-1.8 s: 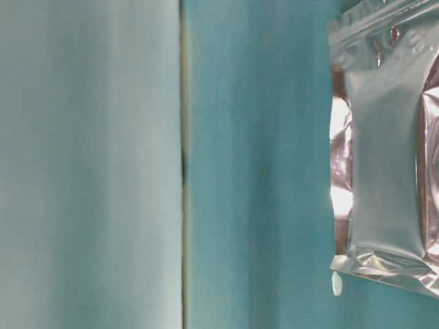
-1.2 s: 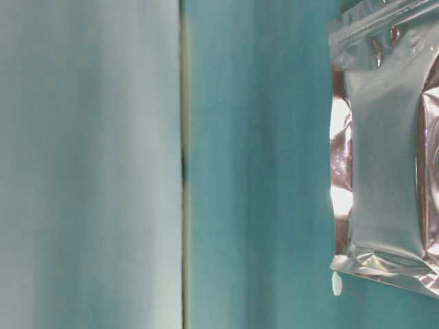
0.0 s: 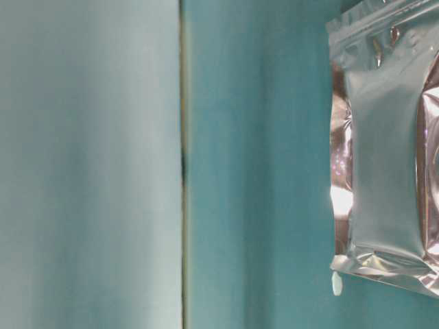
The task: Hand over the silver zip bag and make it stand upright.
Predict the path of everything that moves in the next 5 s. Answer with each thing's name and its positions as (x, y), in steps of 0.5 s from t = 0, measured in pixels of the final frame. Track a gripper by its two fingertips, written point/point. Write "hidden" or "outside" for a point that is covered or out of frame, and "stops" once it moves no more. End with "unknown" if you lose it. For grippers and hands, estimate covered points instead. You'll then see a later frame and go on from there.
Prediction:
silver zip bag: (394, 147) (394, 147) (394, 147) (394, 147) (392, 148) (383, 147) (332, 123) (274, 87) (216, 97) (181, 131) (192, 134)
left gripper: outside (331, 2)/(329, 1) (361, 30)/(354, 20) (359, 76)/(356, 46) (378, 78)/(377, 57) (377, 70)/(375, 63) (274, 66)/(272, 62) (195, 60)/(192, 59) (145, 90)/(143, 90) (123, 135)/(122, 135) (138, 140)/(137, 140)

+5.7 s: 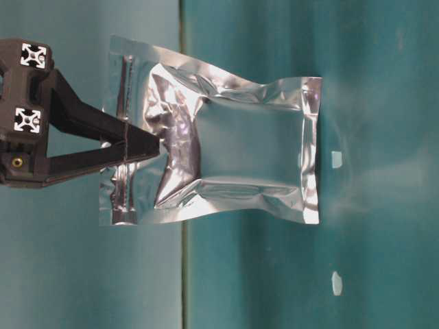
silver zip bag: (206, 137) (208, 138) (211, 140) (213, 141) (213, 142) (214, 142) (215, 141) (214, 141) (213, 142) stops
left gripper: (159, 146)/(158, 146) (163, 146)/(161, 146) (166, 147)/(165, 147) (169, 147)/(167, 147) (170, 149)/(169, 149) (171, 150)/(170, 150) (173, 148)/(171, 148) (192, 145)/(157, 145) (145, 119)/(114, 121) (86, 53)/(67, 51) (49, 11)/(39, 8)
right gripper: outside outside outside (267, 173)/(244, 173) (290, 148)/(263, 148) (286, 149)/(279, 150) (285, 149)/(282, 151) (286, 151)/(283, 152) stops

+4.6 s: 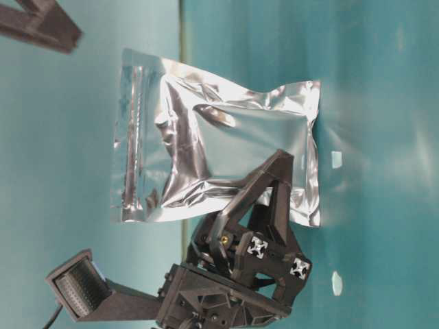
silver zip bag: (213, 143) (213, 145) (213, 151) stops
left gripper: (77, 42)/(60, 39) (44, 5)/(35, 2) outside outside outside outside outside outside outside outside outside
right gripper: (286, 152)/(283, 154) (286, 155)/(283, 156) (288, 160)/(285, 162) stops

